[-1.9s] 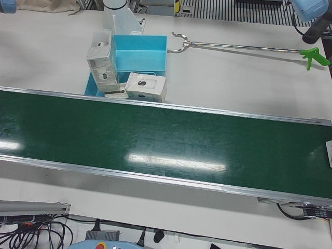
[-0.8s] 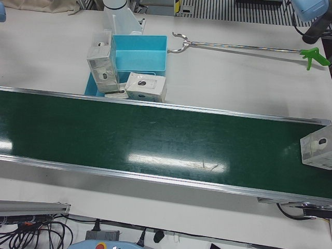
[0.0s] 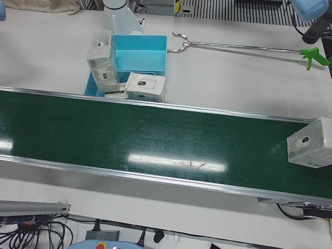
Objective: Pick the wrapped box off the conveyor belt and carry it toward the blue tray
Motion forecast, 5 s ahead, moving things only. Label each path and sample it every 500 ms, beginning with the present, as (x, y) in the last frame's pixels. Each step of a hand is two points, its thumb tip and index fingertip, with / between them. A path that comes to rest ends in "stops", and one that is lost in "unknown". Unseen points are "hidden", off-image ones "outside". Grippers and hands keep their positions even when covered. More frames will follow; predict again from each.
large white wrapped box: (319, 143) (310, 141) (301, 140) (291, 138) (280, 137) (270, 136) (256, 134) (244, 133) (234, 132) (222, 131) (211, 129)
small wrapped box 1: (103, 69) (103, 69) (103, 69) (103, 69) (103, 69) (103, 69) (105, 79) (106, 82) stops
small wrapped box 2: (103, 50) (103, 50) (103, 50) (103, 50) (103, 50) (104, 50) (112, 61) (117, 64) (121, 64) (126, 66) (131, 69)
reacher tool with green handle: (249, 49) (249, 49) (249, 49) (238, 45) (220, 40) (203, 36) (211, 44) (216, 44) (219, 41) (230, 55) (243, 72)
human hand: outside outside outside outside outside (277, 48)/(270, 50) (288, 50)/(281, 51) (295, 50)/(287, 52) (299, 50)/(291, 52) (309, 60)/(301, 61) (319, 71)/(313, 71)

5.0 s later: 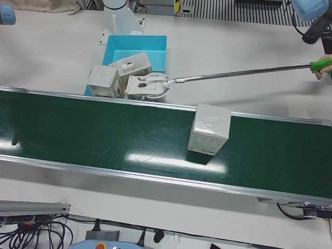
large white wrapped box: (210, 129) (199, 128) (188, 126) (176, 125) (165, 124) (154, 123) (146, 122) (135, 121) (123, 119) (115, 119) (105, 117)
small wrapped box 1: (106, 82) (106, 82) (104, 82) (102, 82) (100, 81) (107, 83) (140, 87) (189, 87) (240, 85) (246, 85) (246, 85)
small wrapped box 2: (131, 70) (131, 70) (131, 69) (131, 69) (131, 68) (138, 67) (170, 68) (218, 64) (268, 58) (281, 53) (281, 52)
small wrapped box 3: (146, 89) (156, 88) (155, 87) (147, 87) (139, 88) (150, 89) (193, 90) (246, 92) (298, 93) (303, 93) (303, 93)
small wrapped box 4: (120, 94) (124, 94) (124, 94) (121, 94) (119, 94) (127, 95) (165, 96) (217, 95) (267, 93) (273, 93) (273, 93)
blue tray 1: (120, 90) (120, 90) (120, 90) (120, 90) (120, 90) (132, 91) (172, 92) (219, 92) (262, 91) (267, 91) (267, 91)
blue tray 2: (135, 59) (135, 59) (135, 59) (135, 59) (135, 59) (136, 58) (136, 58) (136, 58) (136, 58) (136, 58) (130, 74)
reacher tool with green handle: (244, 73) (247, 75) (249, 75) (250, 75) (251, 75) (261, 74) (287, 69) (299, 49) (301, 24) (254, 29) (235, 44)
human hand: (320, 72)/(314, 72) (318, 76)/(314, 75) (318, 78)/(315, 76) (319, 78)/(316, 76) (320, 78)/(317, 77) outside outside outside outside (305, 34)/(301, 36) (303, 44)/(301, 44)

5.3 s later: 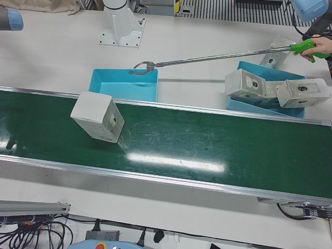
large white wrapped box: (98, 117) (88, 116) (78, 114) (68, 113) (59, 112) (50, 111) (40, 110) (31, 109) (23, 108) (16, 106) (11, 105)
small wrapped box 1: (246, 85) (246, 87) (246, 90) (246, 92) (247, 96) (248, 100) stops
small wrapped box 2: (278, 53) (278, 53) (279, 52) (280, 51) (276, 52) (272, 54) (272, 65) (277, 88) (280, 100) stops
small wrapped box 4: (273, 93) (276, 91) (280, 90) (283, 88) (284, 89) (284, 89) (287, 95) (294, 107) (298, 113) stops
blue tray 1: (267, 91) (268, 90) (269, 88) (271, 86) (277, 61) (284, 37) (282, 33) (268, 55) (261, 66) (261, 66) (257, 66)
reacher tool with green handle: (231, 56) (234, 51) (236, 45) (239, 40) (239, 40) (239, 40) (239, 40) (239, 40) (239, 40) (247, 41) (274, 49)
human hand: (302, 53)/(301, 52) (298, 60)/(298, 56) (294, 66)/(295, 60) (291, 71)/(292, 63) (305, 50)/(305, 47) (319, 29)/(317, 31) (320, 22)/(319, 26) (305, 32)/(310, 36) (299, 44)/(300, 45) (301, 53)/(293, 50) outside

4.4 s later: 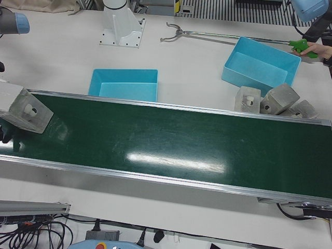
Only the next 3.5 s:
large white wrapped box: (18, 107) (13, 105) (8, 103) (17, 86) (35, 59) (84, 46) (113, 64) (123, 90)
blue tray 1: (261, 66) (258, 66) (255, 66) (225, 63) (178, 58) (159, 57) (155, 59) (150, 61)
reacher tool with green handle: (239, 39) (266, 47) (293, 55) (280, 56) (243, 55) (228, 59) (223, 62) (217, 61)
five-fingered robot hand: (9, 82)/(1, 128) (8, 82)/(3, 127) (8, 82)/(6, 125) (14, 63)/(14, 104) (25, 35)/(25, 69) (73, 26)/(75, 53) (100, 29)/(101, 55) (105, 30)/(101, 59)
human hand: (301, 53)/(293, 50) outside outside outside (303, 62)/(284, 61) (303, 70)/(283, 68) (299, 70)/(279, 70) (294, 66)/(274, 66)

